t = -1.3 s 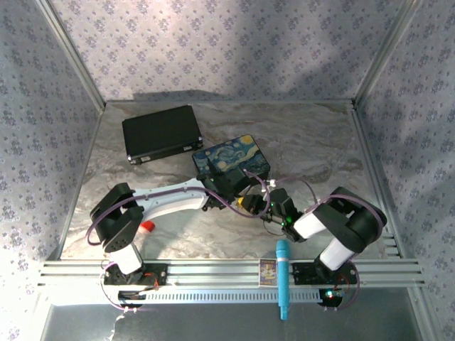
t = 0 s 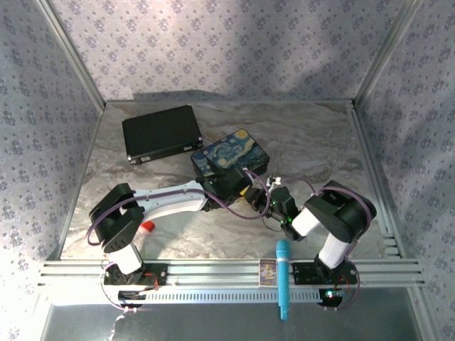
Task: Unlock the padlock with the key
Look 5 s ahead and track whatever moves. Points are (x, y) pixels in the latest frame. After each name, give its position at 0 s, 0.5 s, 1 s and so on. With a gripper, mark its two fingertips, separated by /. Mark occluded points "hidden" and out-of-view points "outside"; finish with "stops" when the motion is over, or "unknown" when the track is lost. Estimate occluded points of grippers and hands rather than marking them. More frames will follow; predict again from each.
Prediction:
Starry Night painted box: (230, 159) (230, 158) (230, 158) (230, 158) (227, 158) (220, 161) (218, 161) (216, 162) stops
small brass padlock: (243, 190) (244, 189) (248, 186) (250, 193) (239, 200) (242, 203) (246, 203) (250, 204) (254, 204) stops
robot's left gripper: (224, 184)/(227, 189) (226, 183)/(230, 188) (227, 183)/(230, 188) (226, 182)/(230, 187) (221, 181)/(225, 187) (208, 180)/(218, 193) (198, 180)/(212, 196) (190, 173)/(211, 189) (130, 175)/(158, 171) (117, 176)/(143, 169) (112, 171)/(136, 162)
robot's right gripper: (244, 191)/(244, 191) (247, 187)/(248, 188) (254, 178)/(255, 179) (251, 187)/(251, 188) (234, 193)/(235, 194) (240, 199)/(241, 200) (248, 202)/(249, 203) (253, 203)/(261, 205) (271, 176)/(297, 178) (312, 179)/(337, 184) (315, 169)/(339, 174)

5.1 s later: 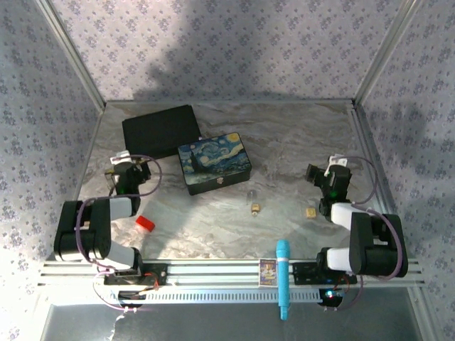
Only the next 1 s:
robot's left gripper: (116, 171)/(140, 164) (125, 168)/(150, 164) (125, 167)/(149, 163)
robot's right gripper: (315, 166)/(339, 172) (304, 165)/(328, 166) (304, 164)/(328, 166)

